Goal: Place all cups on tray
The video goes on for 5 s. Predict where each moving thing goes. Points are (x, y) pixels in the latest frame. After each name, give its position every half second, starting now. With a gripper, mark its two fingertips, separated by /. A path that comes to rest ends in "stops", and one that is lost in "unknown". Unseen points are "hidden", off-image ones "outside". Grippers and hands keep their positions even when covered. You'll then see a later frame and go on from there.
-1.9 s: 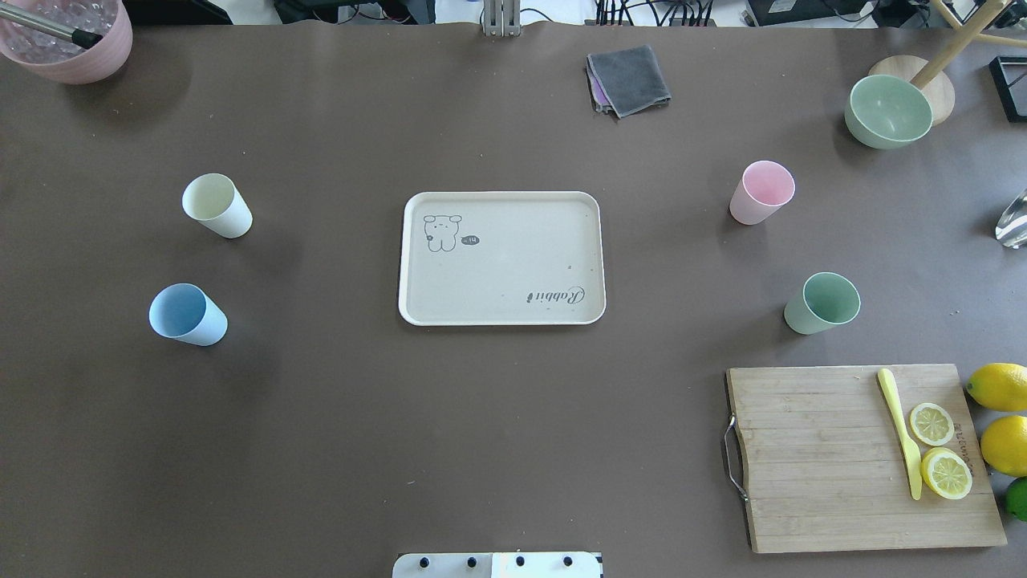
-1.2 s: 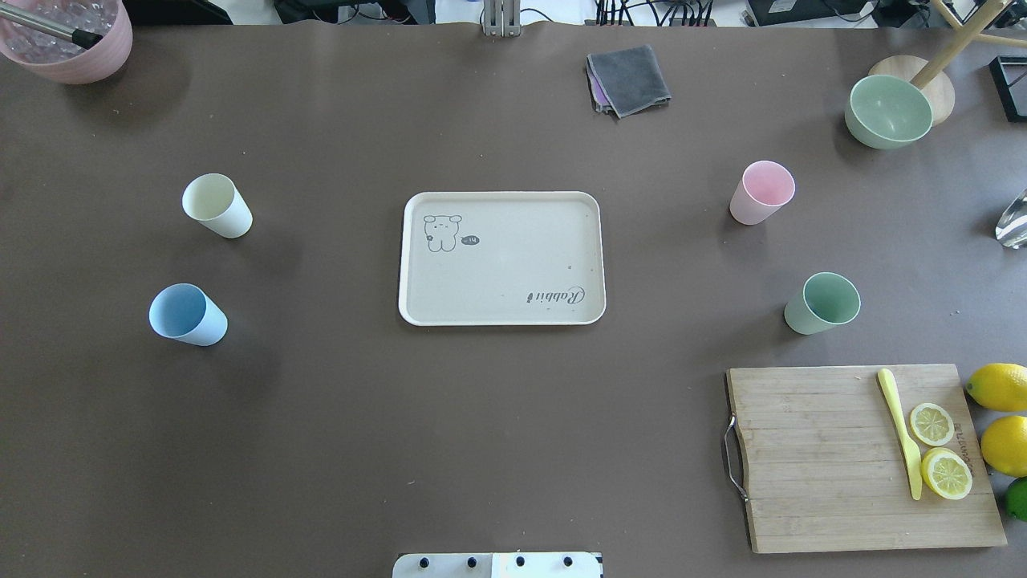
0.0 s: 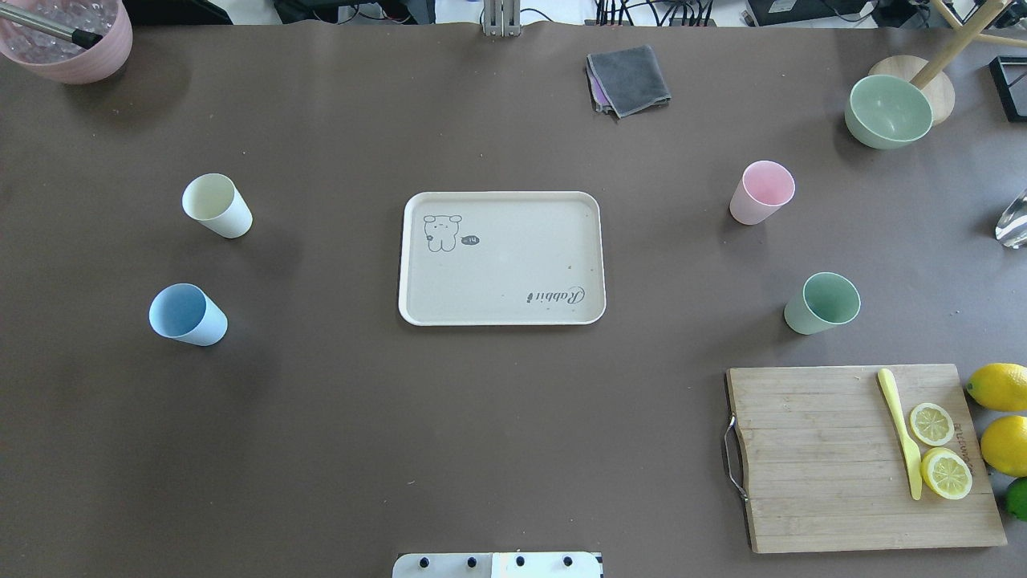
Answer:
green cup: (822, 303) (822, 303) (822, 303) (822, 303) (822, 303) (822, 303) (822, 303) (822, 303) (821, 303) (807, 296) (770, 277)
robot's right gripper: outside outside outside outside outside (943, 226)/(998, 230) (864, 262)/(919, 264) (835, 295)/(890, 293) (830, 307)/(873, 304) (833, 305)/(836, 305) (787, 268)/(789, 268)

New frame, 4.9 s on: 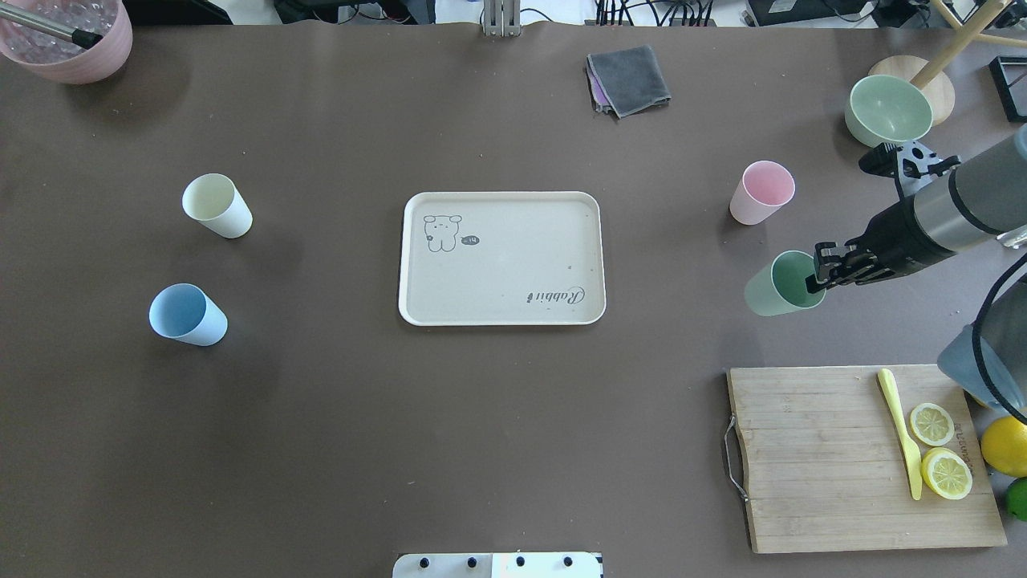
green cup: (785, 283) (735, 262) (685, 242) (635, 221) (616, 224) (599, 228) (583, 237) (565, 256) (563, 273) stops
blue cup: (188, 315) (188, 315) (188, 315) (188, 315) (188, 315) (191, 307) (213, 275) (270, 222) (325, 205) (390, 231) (427, 255)
robot's left gripper: outside (25, 192)/(82, 191) (98, 260)/(151, 262) (125, 289)/(172, 294) (144, 305)/(184, 311) (168, 312)/(182, 315) (190, 274)/(192, 274) (253, 221)/(254, 221) (297, 205)/(299, 205) (364, 224)/(365, 224) (409, 261)/(411, 260)
robot's right gripper: (806, 285)/(807, 285) (741, 236)/(743, 237) (693, 221)/(695, 221) (659, 224)/(661, 224) (632, 228)/(634, 228) (626, 228)/(627, 228) (607, 236)/(609, 236) (586, 258)/(587, 258) (573, 261)/(594, 263) (581, 194)/(642, 208) (677, 141)/(738, 153)

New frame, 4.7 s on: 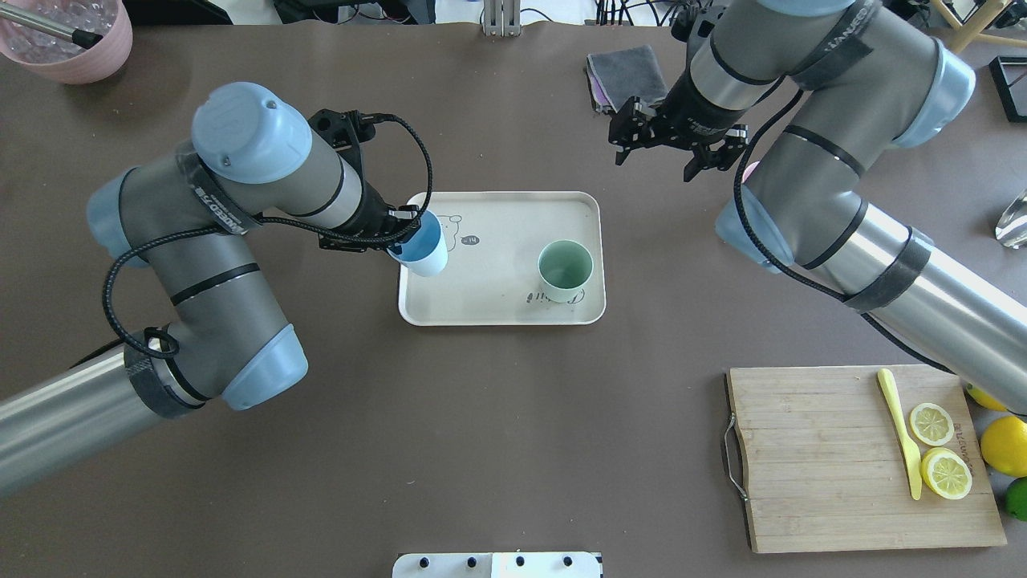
blue cup: (419, 242) (433, 264) (446, 286) stops
pink cup: (762, 193) (762, 193) (762, 193) (762, 193) (762, 193) (762, 193) (751, 194) (715, 154) (650, 150) (605, 158) (590, 160)
robot's left gripper: (391, 245)/(393, 244) (419, 275)/(420, 274) (423, 285)/(434, 284) (380, 230)/(441, 221) (347, 168)/(411, 159) (308, 128)/(374, 122) (250, 94)/(315, 92) (183, 71)/(248, 78) (145, 99)/(203, 110) (162, 162)/(214, 169) (159, 181)/(211, 187)
robot's right gripper: (617, 163)/(678, 178) (710, 131)/(772, 142) (747, 131)/(809, 140) (763, 144)/(824, 151) (766, 185)/(825, 189) (766, 204)/(815, 206) (769, 199)/(772, 199) (736, 158)/(738, 158) (669, 156)/(671, 156) (625, 163)/(628, 164) (610, 163)/(612, 164)

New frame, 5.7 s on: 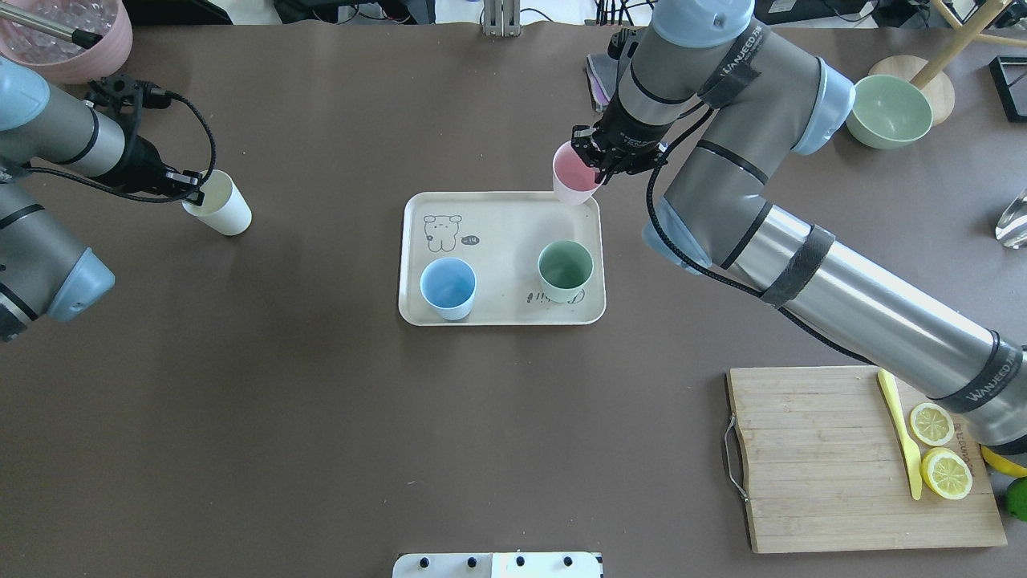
pink cup: (576, 173) (570, 189) (564, 206) stops
cream cup: (217, 202) (234, 171) (270, 138) (322, 140) (368, 173) (414, 205) (452, 231) stops
robot's left gripper: (195, 198)/(202, 199) (209, 161)/(211, 162) (245, 129)/(247, 129) (305, 138)/(307, 138) (381, 171)/(383, 170) (421, 214)/(422, 214) (420, 219)/(437, 219) (333, 116)/(391, 121) (202, 65)/(262, 77) (22, 67)/(85, 83) outside
robot's right gripper: (599, 177)/(601, 177) (592, 190)/(594, 190) (586, 209)/(588, 210) (574, 192)/(607, 198) (613, 127)/(671, 142) (686, 106)/(743, 117) (720, 97)/(777, 106) (779, 98)/(838, 103) (849, 112)/(910, 115) (988, 147)/outside outside

